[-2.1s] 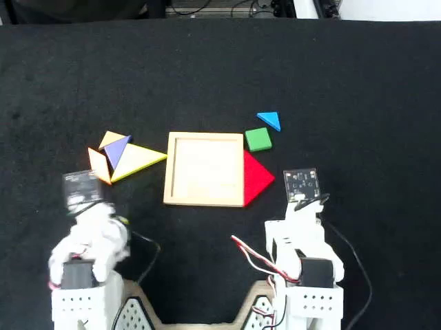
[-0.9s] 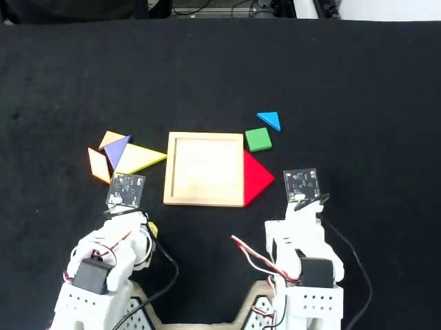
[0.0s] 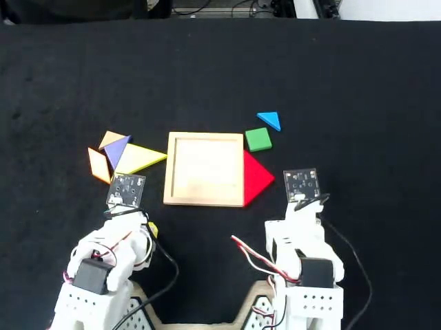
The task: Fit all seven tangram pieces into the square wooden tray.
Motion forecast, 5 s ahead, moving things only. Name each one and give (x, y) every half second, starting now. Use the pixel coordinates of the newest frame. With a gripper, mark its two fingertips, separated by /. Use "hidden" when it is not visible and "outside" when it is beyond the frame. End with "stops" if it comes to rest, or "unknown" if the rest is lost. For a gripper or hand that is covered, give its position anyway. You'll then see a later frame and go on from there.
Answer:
large yellow triangle: (136, 160) (136, 160) (136, 160) (136, 160) (136, 160) (136, 160) (135, 160) (131, 160) (128, 158) (129, 155) (129, 152)
left gripper: (147, 228)/(139, 225) (147, 228)/(139, 225) (133, 188)/(123, 188) (103, 166)/(93, 168) (115, 167)/(104, 161) (127, 168)/(115, 154) (136, 169)/(124, 149) (134, 169)/(121, 148) (132, 169)/(120, 146) (131, 168)/(119, 143) (129, 166)/(119, 140)
right gripper: (281, 217)/(289, 217) (281, 217)/(289, 217) (265, 195)/(273, 194) (271, 162)/(280, 162) (273, 160)/(281, 160) stops

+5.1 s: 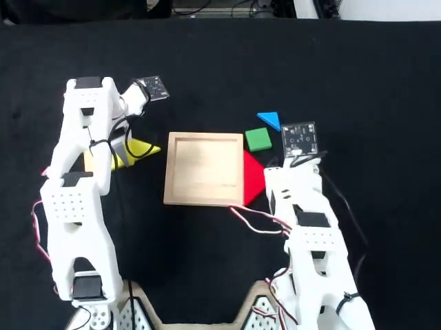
large yellow triangle: (130, 151) (134, 152) (138, 152) (140, 152) (140, 152) (149, 151) (165, 151) stops
square wooden tray: (205, 169) (205, 169) (205, 169) (205, 169) (205, 169) (212, 170) (225, 171) stops
large red triangle: (255, 178) (255, 178) (255, 178) (255, 178) (255, 178) (262, 178) (275, 178) stops
green square: (258, 140) (258, 140) (258, 140) (258, 140) (258, 140) (263, 139) (270, 139) stops
left gripper: (129, 166)/(118, 140) (132, 168)/(122, 140) (135, 170)/(125, 140) (139, 170)/(129, 140) (141, 168)/(133, 139) (143, 164)/(136, 139) (145, 159)/(141, 140) (154, 140)/(146, 128) (163, 122)/(152, 115) (158, 127)/(147, 117) (146, 141)/(136, 131)

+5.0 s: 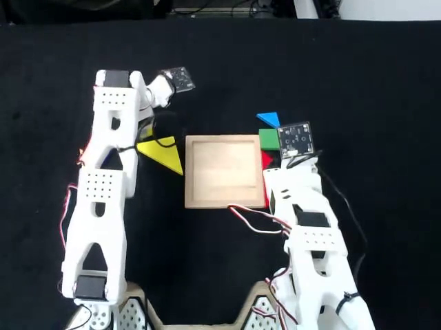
large yellow triangle: (164, 151) (158, 164) (151, 176) (151, 179) (151, 179) (152, 179) (151, 179) (151, 179) (151, 178) (151, 176) (152, 174)
left gripper: (146, 141)/(136, 131) (148, 162)/(138, 145) (150, 183)/(140, 160) (152, 190)/(141, 163) (154, 192)/(142, 164) (156, 195)/(143, 164) (156, 195)/(143, 164) (154, 193)/(143, 163) (152, 190)/(143, 162) (151, 189)/(144, 161) (151, 186)/(146, 159)

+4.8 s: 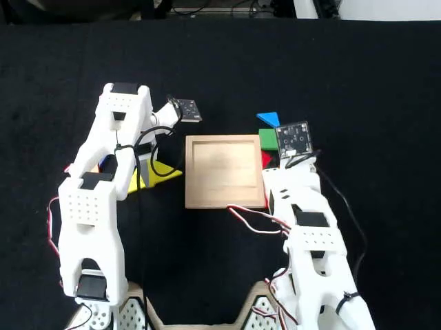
large yellow triangle: (151, 174) (152, 174) (153, 174) (153, 174) (153, 174) (154, 171) (155, 173) (168, 178) (192, 180) (217, 183) (232, 179)
left gripper: (150, 187)/(145, 159) (152, 185)/(146, 159) (154, 186)/(147, 159) (155, 189)/(147, 159) (156, 190)/(147, 159) (155, 186)/(149, 157) (156, 188)/(151, 159) (166, 193)/(165, 163) (191, 195)/(191, 166) (215, 197)/(217, 168) (228, 192)/(232, 164)
right gripper: (271, 159)/(280, 159) (271, 159)/(280, 159) (271, 159)/(280, 159) (271, 159)/(280, 159) (271, 159)/(280, 159) (271, 159)/(280, 159) (271, 159)/(280, 159) (280, 158)/(288, 158) (300, 154)/(308, 156) (320, 151)/(328, 154) (328, 150)/(336, 153)

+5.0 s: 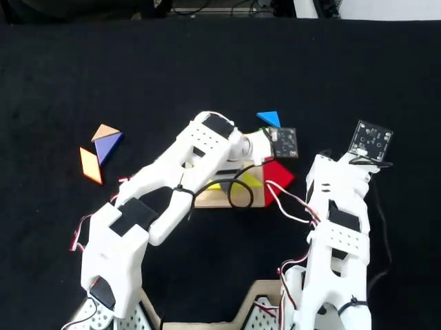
large yellow triangle: (232, 179) (222, 177) (217, 183) (219, 182) (219, 182) (219, 182) (219, 183) (222, 185) (225, 189) (225, 192) (219, 196)
square wooden tray: (224, 171) (224, 171) (224, 171) (224, 171) (224, 171) (224, 171) (224, 171) (224, 171) (225, 172) (222, 174) (215, 178)
left gripper: (228, 192)/(232, 164) (221, 192)/(222, 163) (220, 195)/(217, 165) (150, 150)/(140, 140) (107, 145)/(93, 143) (105, 158)/(93, 160) stops
right gripper: (328, 150)/(336, 153) (328, 150)/(336, 153) (328, 150)/(336, 153) (275, 139)/(284, 138) (224, 141)/(232, 137) (211, 157)/(220, 152) (214, 166)/(222, 161) (232, 165)/(241, 161) (254, 162)/(263, 159) (265, 162)/(273, 158) (258, 163)/(267, 159)

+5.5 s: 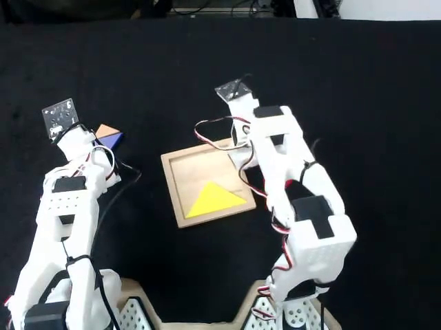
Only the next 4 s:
right gripper: (251, 165)/(260, 160) (269, 177)/(279, 167) (272, 186)/(283, 171) (273, 187)/(284, 169) (270, 184)/(284, 167) (266, 183)/(284, 166) (261, 182)/(284, 166) stops

